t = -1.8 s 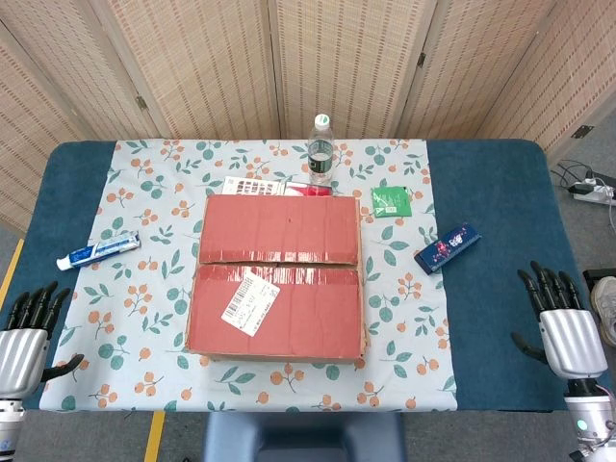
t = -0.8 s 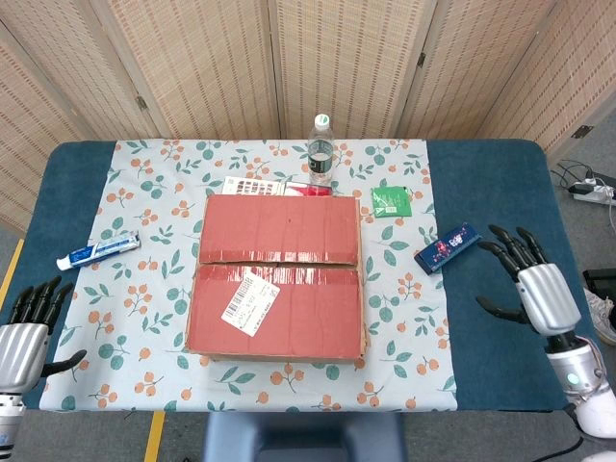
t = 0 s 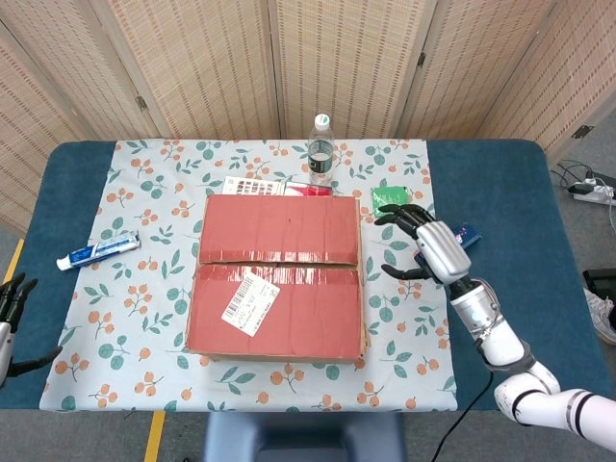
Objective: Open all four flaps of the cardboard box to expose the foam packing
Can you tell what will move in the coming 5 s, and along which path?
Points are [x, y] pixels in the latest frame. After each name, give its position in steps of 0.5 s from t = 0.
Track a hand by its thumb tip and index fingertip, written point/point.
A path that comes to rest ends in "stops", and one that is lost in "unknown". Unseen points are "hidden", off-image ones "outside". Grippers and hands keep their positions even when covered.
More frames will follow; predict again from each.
red and brown cardboard box: [277, 277] [277, 277] [277, 277] [277, 277] [277, 269] [279, 253] stops
left robot hand: [62, 347]/[38, 280] [60, 349]/[35, 281] [60, 351]/[34, 282] [59, 351]/[34, 283] [53, 348]/[26, 279] [43, 341]/[12, 275] [49, 339]/[19, 274] [61, 340]/[36, 273] [67, 337]/[43, 271] stops
right robot hand: [382, 266]/[374, 222] [365, 266]/[355, 225] [352, 262]/[340, 221] [345, 237]/[336, 191] [341, 190]/[338, 146] [345, 157]/[359, 112] [336, 171]/[351, 121] [336, 232]/[340, 171] [355, 255]/[343, 217] [360, 267]/[342, 235] [358, 273]/[338, 229]

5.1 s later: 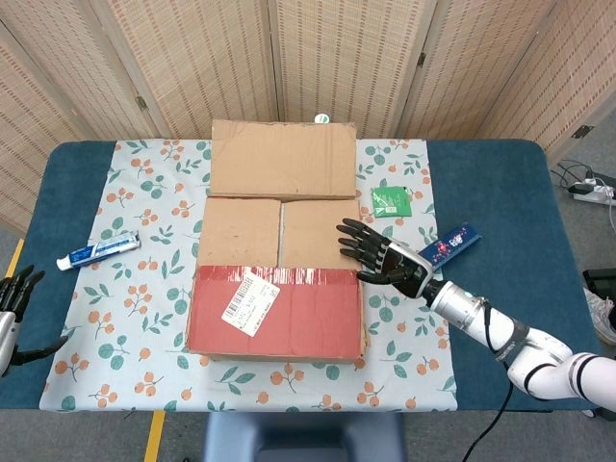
red and brown cardboard box: [279, 250] [279, 250] [279, 250] [279, 250] [278, 250] [277, 250] [277, 253] [277, 263] [278, 268] [278, 273] [278, 275]
left robot hand: [67, 337]/[45, 272] [67, 337]/[45, 272] [71, 338]/[51, 273] [76, 338]/[58, 272] [79, 337]/[61, 272] [81, 336]/[64, 272] [83, 337]/[66, 272] [83, 337]/[67, 272] [84, 337]/[68, 272] [82, 338]/[66, 272] [80, 339]/[60, 271]
right robot hand: [357, 274]/[337, 227] [359, 275]/[337, 228] [362, 282]/[335, 239] [364, 299]/[330, 250] [364, 332]/[322, 269] [368, 365]/[319, 288] [377, 396]/[322, 311] [381, 430]/[323, 338] [386, 432]/[331, 341] [367, 366]/[329, 302] [333, 307]/[321, 276]

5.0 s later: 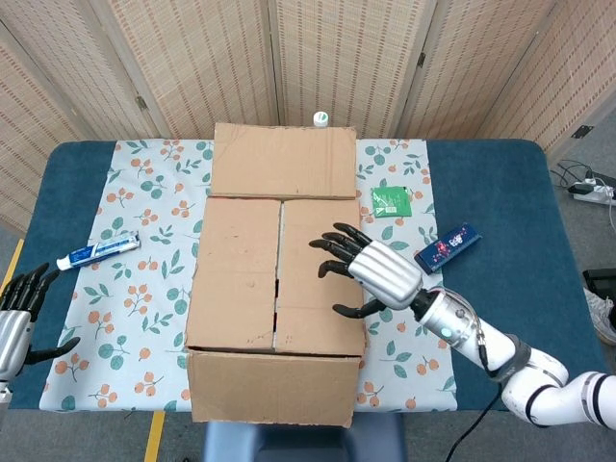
red and brown cardboard box: [278, 275] [278, 275] [278, 275] [278, 275] [278, 275] [278, 275] [280, 275] [294, 276] [296, 276] [295, 276] [302, 276]
left robot hand: [80, 339]/[60, 271] [78, 337]/[56, 269] [70, 337]/[44, 269] [69, 338]/[43, 269] [68, 339]/[42, 270] [68, 339]/[42, 270] [70, 339]/[45, 270] [75, 339]/[53, 270] [81, 340]/[61, 271] [84, 339]/[66, 272] [87, 339]/[71, 271]
right robot hand: [333, 307]/[321, 276] [284, 295]/[290, 281] [258, 297]/[262, 282] [264, 303]/[260, 283] [267, 303]/[262, 283] [269, 301]/[264, 282] [279, 296]/[273, 279] [303, 288]/[298, 267] [336, 281]/[330, 260] [369, 284]/[362, 262] [404, 299]/[402, 270]

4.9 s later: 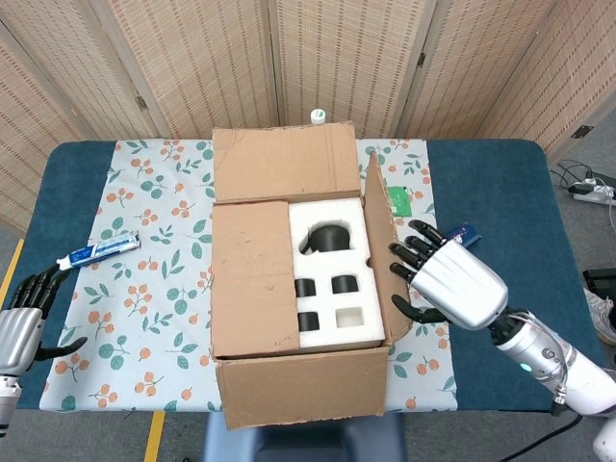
left robot hand: [87, 339]/[70, 271] [89, 339]/[73, 271] [90, 339]/[74, 270] [98, 319]/[99, 267] [136, 296]/[169, 284] [196, 280]/[229, 275] [250, 276]/[276, 276] [284, 285]/[305, 287] [302, 292]/[320, 292] [305, 291]/[322, 287] [295, 284]/[313, 279]
right robot hand: [394, 296]/[391, 268] [445, 310]/[447, 282] [478, 317]/[475, 272] [500, 325]/[506, 274] [515, 341]/[522, 288] [529, 346]/[535, 293] [542, 348]/[549, 295] [562, 353]/[571, 298] [575, 357]/[583, 301] [575, 356]/[583, 301] [571, 352]/[578, 299]

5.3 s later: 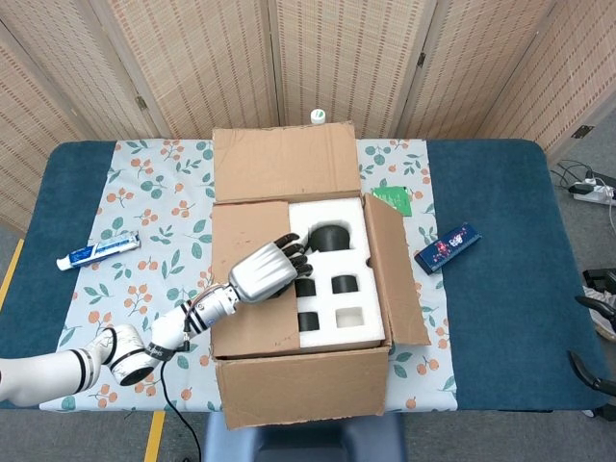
red and brown cardboard box: [304, 275] [304, 275] [301, 275] [296, 273] [295, 280] [295, 292] [295, 293] [287, 292] [288, 293] stops
left robot hand: [291, 281]/[308, 274] [284, 277]/[300, 269] [279, 274]/[295, 267] [269, 267]/[286, 257] [249, 251]/[267, 240] [223, 240]/[242, 226] [195, 231]/[212, 216] [160, 231]/[179, 211] [130, 228]/[149, 211] [109, 230]/[121, 210] [86, 272]/[76, 213]
right robot hand: [569, 350]/[576, 297] [567, 350]/[574, 296] [564, 350]/[569, 297] [561, 353]/[566, 299] [557, 352]/[560, 299] [553, 350]/[556, 298] [550, 350]/[553, 298] [548, 349]/[550, 297] [544, 347]/[548, 296] [544, 345]/[550, 292] [549, 333]/[565, 278]

